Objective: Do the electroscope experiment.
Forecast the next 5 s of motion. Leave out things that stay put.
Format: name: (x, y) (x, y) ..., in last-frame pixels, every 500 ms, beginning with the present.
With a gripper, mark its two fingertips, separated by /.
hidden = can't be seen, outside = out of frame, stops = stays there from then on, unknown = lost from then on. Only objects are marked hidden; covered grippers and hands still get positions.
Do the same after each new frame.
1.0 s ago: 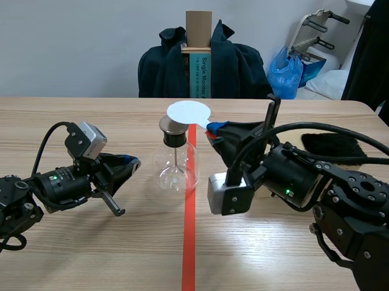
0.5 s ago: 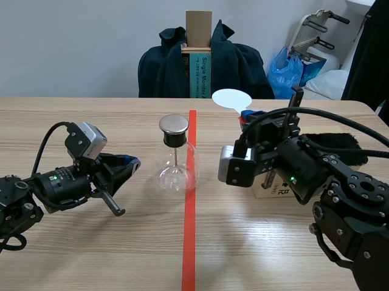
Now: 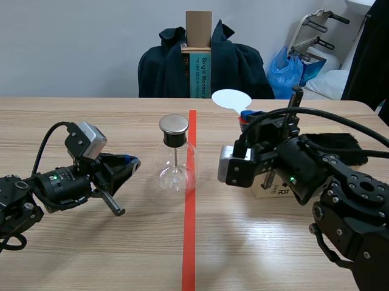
white round paddle with red-taped handle: (233, 102) (217, 108) (200, 114) (204, 112) (244, 102) (226, 105) (193, 116) (185, 121) (217, 109) (253, 95) (293, 95)
robot's right gripper: (242, 114)/(243, 114) (214, 126)/(215, 125) (208, 130)/(208, 130) (219, 125)/(219, 124) (250, 113)/(250, 113) (236, 117)/(236, 117) (210, 130)/(210, 129) (203, 135)/(203, 134) (227, 121)/(227, 120) (258, 111)/(258, 110) (309, 105)/(309, 104)

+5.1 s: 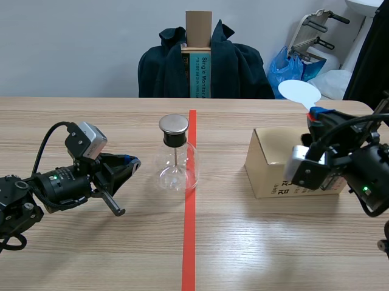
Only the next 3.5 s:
white round paddle with red-taped handle: (301, 96) (293, 135) (289, 148) (287, 153) stops
robot's left gripper: (136, 155)/(136, 155) (136, 156)/(136, 156) (124, 169)/(124, 169) (58, 186)/(80, 236) (21, 204)/(33, 284) (11, 179)/(38, 233) (1, 154)/(37, 184) outside/(36, 182)
robot's right gripper: (311, 111)/(312, 110) (301, 154)/(302, 153) (296, 170)/(296, 169) (289, 183)/(300, 157) (297, 189)/(310, 161) (383, 206)/outside outside (345, 59)/outside

